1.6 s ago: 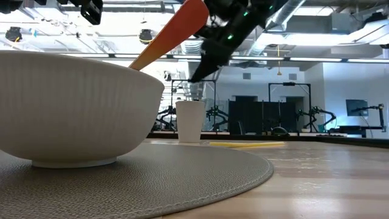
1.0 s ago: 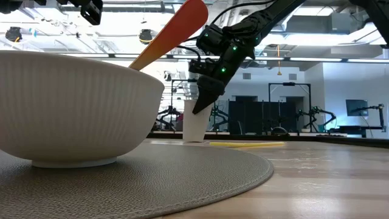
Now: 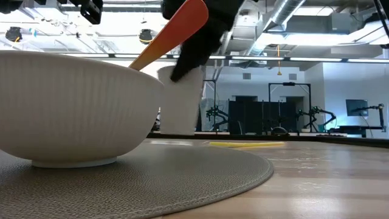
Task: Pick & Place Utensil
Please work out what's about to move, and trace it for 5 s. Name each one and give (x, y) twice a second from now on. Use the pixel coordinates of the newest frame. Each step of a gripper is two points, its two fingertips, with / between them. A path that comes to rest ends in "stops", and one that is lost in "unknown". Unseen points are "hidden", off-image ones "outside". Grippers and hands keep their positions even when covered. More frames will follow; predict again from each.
white cup: (180, 100) (177, 105) (175, 111) (173, 114) stops
yellow straw: (246, 144) (246, 144) (246, 144) (246, 144) (246, 144) (246, 144) (229, 144) (203, 143) (201, 143) stops
robot's right gripper: (173, 82)/(173, 82) (167, 93)/(167, 94) (157, 64)/(156, 67) (178, 26)/(176, 29) (220, 21)/(217, 26) (236, 105)/(234, 106) (220, 149)/(218, 149) (213, 128)/(212, 129) (206, 135)/(210, 137) (201, 141)/(206, 144) (199, 130)/(201, 132)

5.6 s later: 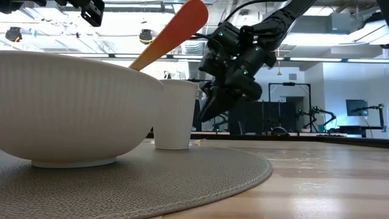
yellow straw: (198, 142) (196, 142) (193, 143) (209, 143) (230, 143) (246, 143) (252, 143) (259, 144) (266, 139) (285, 77) (208, 26)
robot's right gripper: (200, 123)/(198, 123) (195, 140)/(192, 139) (191, 147)/(189, 146) (188, 147)/(188, 147) (189, 147)/(189, 147) (195, 148)/(195, 148) (214, 138)/(214, 138) (213, 148)/(212, 148) (212, 148)/(212, 147) (224, 72)/(224, 72) outside

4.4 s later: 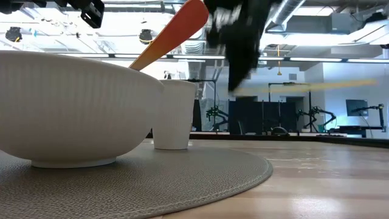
yellow straw: (300, 88) (223, 36) (170, 21) (152, 51) (142, 61) stops
robot's left gripper: outside outside outside outside outside outside outside (79, 7)/(77, 5) (90, 34)/(89, 32) (99, 52)/(98, 51) (100, 51)/(99, 50)
robot's right gripper: (230, 100)/(230, 100) outside outside outside outside outside outside (304, 7)/(300, 12) (316, 22)/(312, 26) (313, 43)/(309, 46) (309, 47)/(306, 50)

